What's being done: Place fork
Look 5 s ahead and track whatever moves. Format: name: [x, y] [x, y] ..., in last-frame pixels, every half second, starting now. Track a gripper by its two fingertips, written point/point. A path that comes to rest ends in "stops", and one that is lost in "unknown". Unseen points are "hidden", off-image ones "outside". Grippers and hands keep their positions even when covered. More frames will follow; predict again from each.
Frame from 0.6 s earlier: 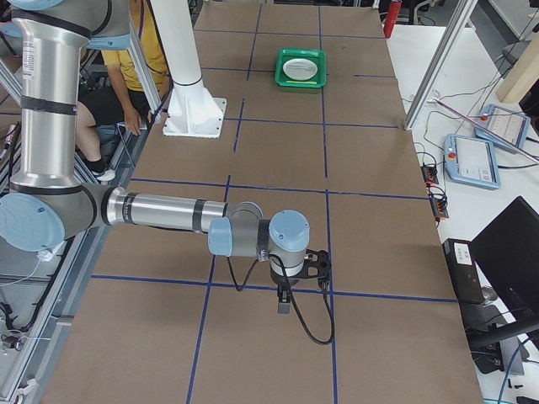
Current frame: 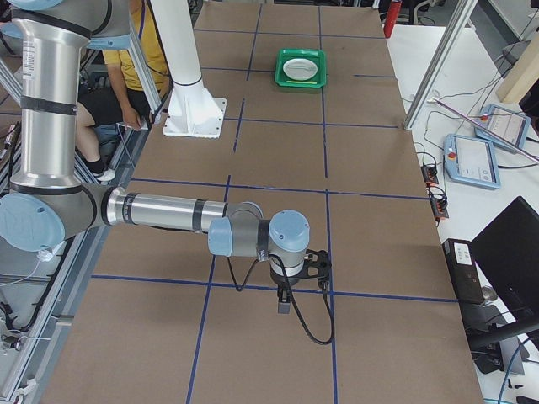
right gripper: outside outside outside [304, 38]/[304, 35] [301, 51]/[301, 48] [297, 64]/[297, 61] stops

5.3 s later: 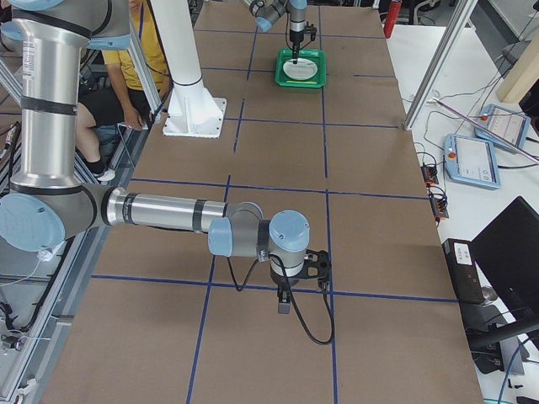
pale plastic fork: [298, 64] [301, 59] [305, 55] stops
right gripper: [295, 64]/[295, 62] [298, 59]/[298, 58] [302, 55]/[302, 53] [303, 53]/[303, 51] [302, 54]/[302, 52] [301, 55]/[301, 53] [301, 47]/[301, 45] [301, 39]/[301, 37] [301, 35]/[301, 33] outside outside

